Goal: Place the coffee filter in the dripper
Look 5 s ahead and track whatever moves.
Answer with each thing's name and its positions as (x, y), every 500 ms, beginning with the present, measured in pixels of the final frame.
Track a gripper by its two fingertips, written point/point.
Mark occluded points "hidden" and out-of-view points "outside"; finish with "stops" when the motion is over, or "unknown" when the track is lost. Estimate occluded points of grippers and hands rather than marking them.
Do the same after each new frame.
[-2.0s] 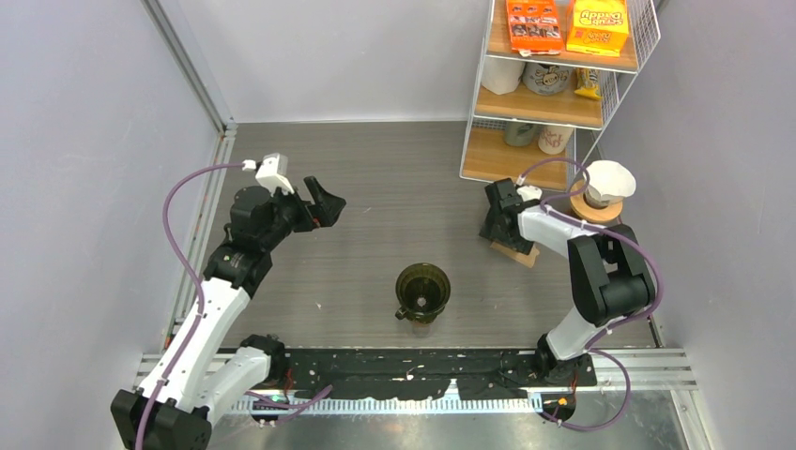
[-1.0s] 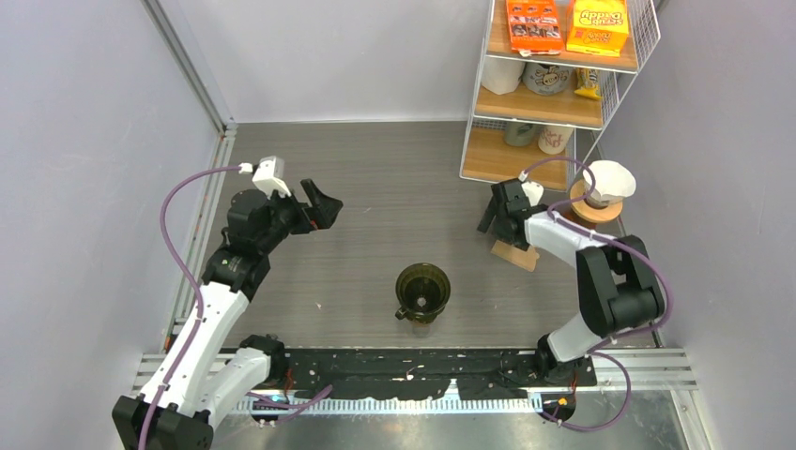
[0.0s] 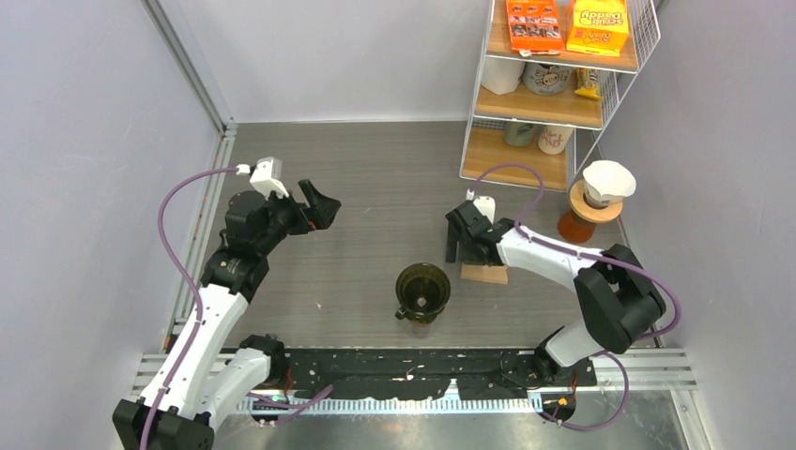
brown paper coffee filter: (484, 266) (484, 266) (484, 266) (487, 268) (489, 270) (481, 250) (468, 214) (447, 208) (444, 207) (445, 204) (436, 209)
robot's left gripper: (307, 205)/(338, 201) (307, 205)/(338, 201) (307, 206)/(338, 201) (307, 206)/(338, 201) (307, 207)/(338, 202) (314, 207)/(343, 203) (369, 200)/(389, 214) (414, 189)/(435, 198) (432, 190)/(444, 190) (445, 193)/(446, 193) (443, 198)/(443, 199)
robot's right gripper: (455, 257)/(485, 259) (457, 263)/(487, 263) (457, 262)/(480, 263) (467, 262)/(487, 265) (473, 264)/(480, 265) (474, 249)/(476, 250) (465, 214)/(468, 214) (444, 214)/(446, 213) (441, 210)/(443, 210) (439, 211)/(445, 210) (446, 227)/(480, 210)

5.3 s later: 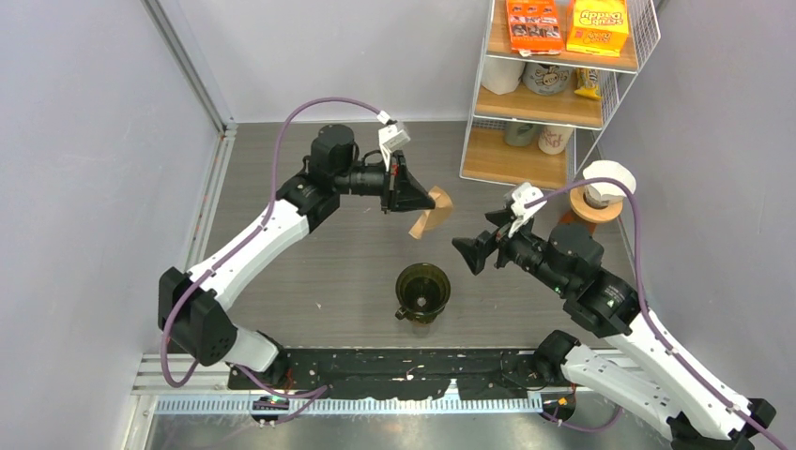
brown paper coffee filter: (432, 213) (427, 230) (428, 231) (432, 228) (434, 222) stops
robot's left gripper: (436, 204)/(436, 205) (428, 226)/(428, 227) (427, 229)/(426, 231) (425, 211)/(424, 244) (423, 227)/(423, 227) (423, 222)/(424, 222) stops
robot's right gripper: (453, 240)/(484, 214) (435, 248)/(454, 214) (428, 234)/(428, 233) (432, 242)/(432, 241) (431, 250)/(446, 230) (465, 235)/(498, 222) (459, 239)/(491, 225) (459, 226)/(490, 218) (459, 225)/(489, 218) (465, 228)/(496, 221) (455, 234)/(484, 226)

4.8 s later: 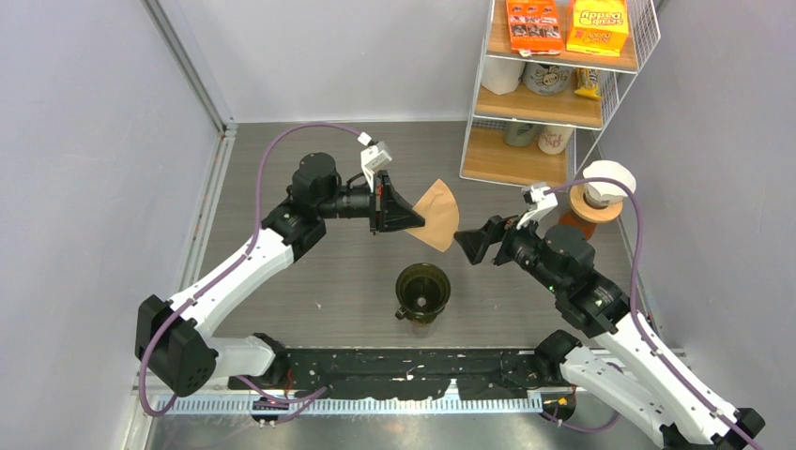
brown paper coffee filter: (435, 216) (435, 218) (436, 220) (438, 223) (438, 226) (437, 230) (437, 234) (437, 232) (447, 221) (464, 207) (465, 205)
robot's left gripper: (425, 219)/(425, 220) (425, 222)/(425, 222) (426, 222)/(426, 222) (427, 221)/(427, 222) (428, 223)/(428, 224) (427, 229)/(427, 229) (428, 229)/(428, 229) (429, 227)/(429, 228) (425, 213)/(429, 229) (408, 175)/(436, 195) (430, 172)/(465, 186)
robot's right gripper: (456, 233)/(485, 225) (459, 232)/(489, 225) (457, 236)/(486, 226) (454, 238)/(481, 225) (441, 236)/(465, 221) (438, 234)/(452, 218) (435, 232)/(438, 227) (430, 230)/(430, 229) (445, 219)/(446, 219) (464, 200)/(465, 200) (464, 200)/(465, 199)

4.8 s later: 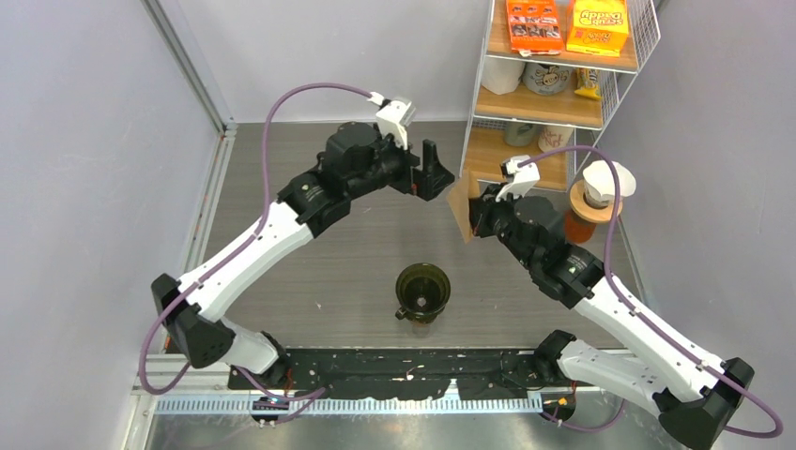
brown paper coffee filter: (465, 206) (466, 203) (466, 200) (465, 199) (462, 199) (458, 197) (456, 196) (454, 196) (450, 197) (446, 201) (443, 207)
robot's left gripper: (422, 162)/(455, 177) (433, 174)/(467, 190) (430, 171)/(467, 184) (419, 170)/(459, 181) (426, 172)/(461, 184) (437, 178)/(456, 185) (444, 182)/(450, 184) (440, 186)/(440, 186) (429, 193)/(429, 193) stops
robot's right gripper: (465, 201)/(466, 201) (465, 197)/(466, 196) (459, 197)/(460, 196) (461, 194)/(461, 194) (461, 192)/(462, 192) (462, 189)/(463, 189) (467, 188)/(468, 188) (473, 186)/(474, 186) (470, 187)/(471, 187) (464, 192)/(465, 192) (454, 198)/(470, 195)

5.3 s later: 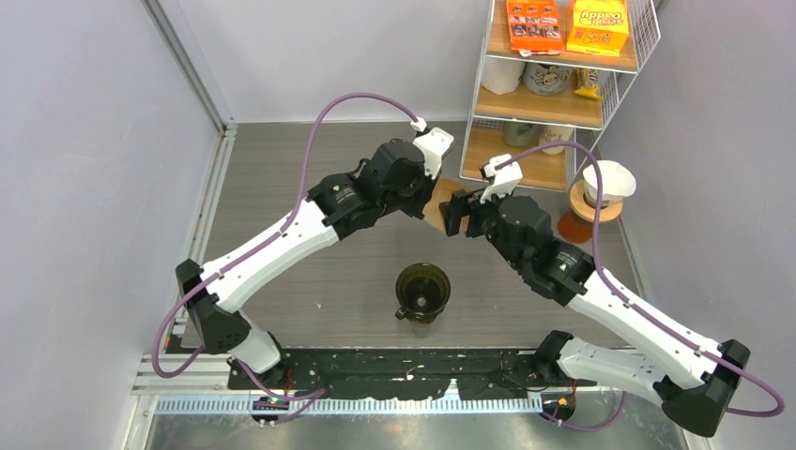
brown paper coffee filter: (442, 205) (427, 184) (408, 241) (408, 268) (415, 281) (423, 283) stops
robot's left gripper: (429, 194)/(430, 194) (408, 179)/(409, 180) (402, 232)/(403, 232) (393, 279)/(394, 279) (396, 283)/(399, 284) (387, 273)/(405, 281) (382, 241)/(410, 265) (426, 274)/(433, 281) (425, 295)/(426, 297) stops
robot's right gripper: (441, 204)/(474, 195) (487, 191)/(528, 190) (504, 209)/(541, 215) (498, 211)/(536, 215) (498, 213)/(536, 216) (498, 213)/(535, 216) (500, 212)/(538, 216) (504, 213)/(542, 216) stops

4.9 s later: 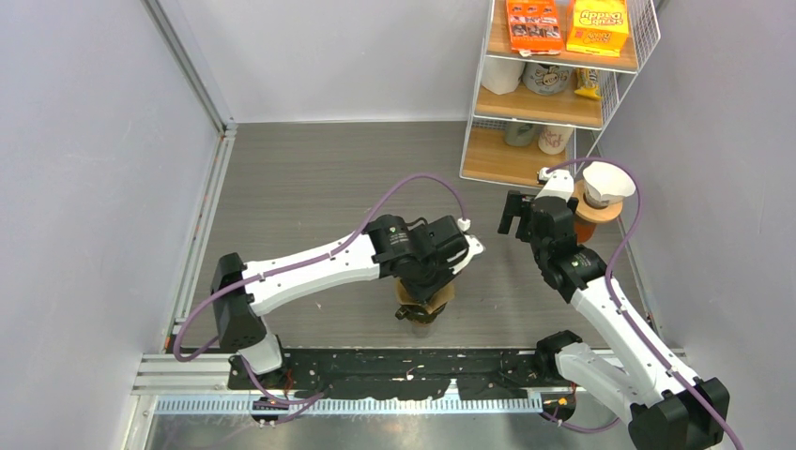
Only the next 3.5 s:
robot's left gripper: (427, 299)/(428, 300) (423, 298)/(424, 299) (422, 295)/(426, 301) (420, 291)/(427, 302) (420, 291)/(426, 300) (421, 292)/(425, 299) (423, 285)/(427, 292) (386, 194)/(424, 223)

